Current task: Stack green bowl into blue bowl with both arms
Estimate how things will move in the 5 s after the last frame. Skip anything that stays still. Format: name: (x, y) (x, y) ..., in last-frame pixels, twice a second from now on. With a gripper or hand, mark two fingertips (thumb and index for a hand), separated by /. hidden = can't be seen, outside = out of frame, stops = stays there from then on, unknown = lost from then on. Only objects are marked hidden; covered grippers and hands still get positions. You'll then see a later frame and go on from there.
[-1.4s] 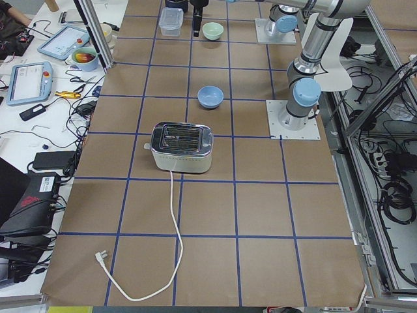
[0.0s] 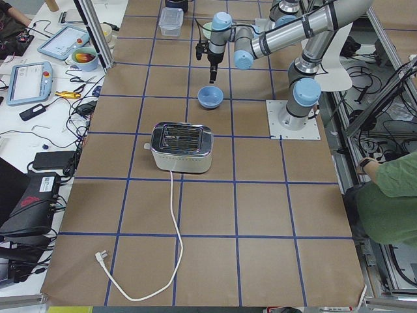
blue bowl: (210, 97) (211, 95) (212, 93) (208, 84) (198, 69) (193, 62) stops
green bowl: (212, 31) (212, 31) (212, 31) hidden hidden hidden (214, 31) (208, 32) (198, 35) (194, 43) (192, 53)
left gripper: (212, 83)/(212, 79) (211, 84)/(212, 81) (211, 86)/(212, 83) (206, 78)/(206, 76) (195, 62)/(195, 60) (188, 53)/(188, 51) (183, 50)/(183, 47) (186, 50)/(187, 47) (195, 52)/(195, 48) stops
right gripper: outside outside outside outside (211, 23)/(211, 20) (211, 24)/(211, 21) (212, 25)/(212, 22) (207, 27)/(207, 24) (198, 29)/(198, 27) (195, 37)/(195, 34) (193, 47)/(193, 44)
human hand: (358, 167)/(358, 173) (360, 174)/(360, 179) (363, 181)/(362, 186) outside outside outside outside outside outside outside outside

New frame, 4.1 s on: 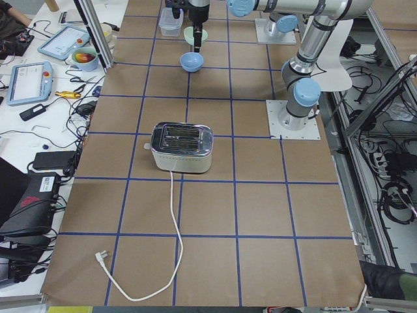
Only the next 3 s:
green bowl: (195, 35) (194, 46) (192, 56) stops
right gripper: (196, 30)/(196, 27) (194, 40)/(194, 37) (193, 49)/(192, 46) (193, 43)/(192, 40) (193, 33)/(193, 29) stops

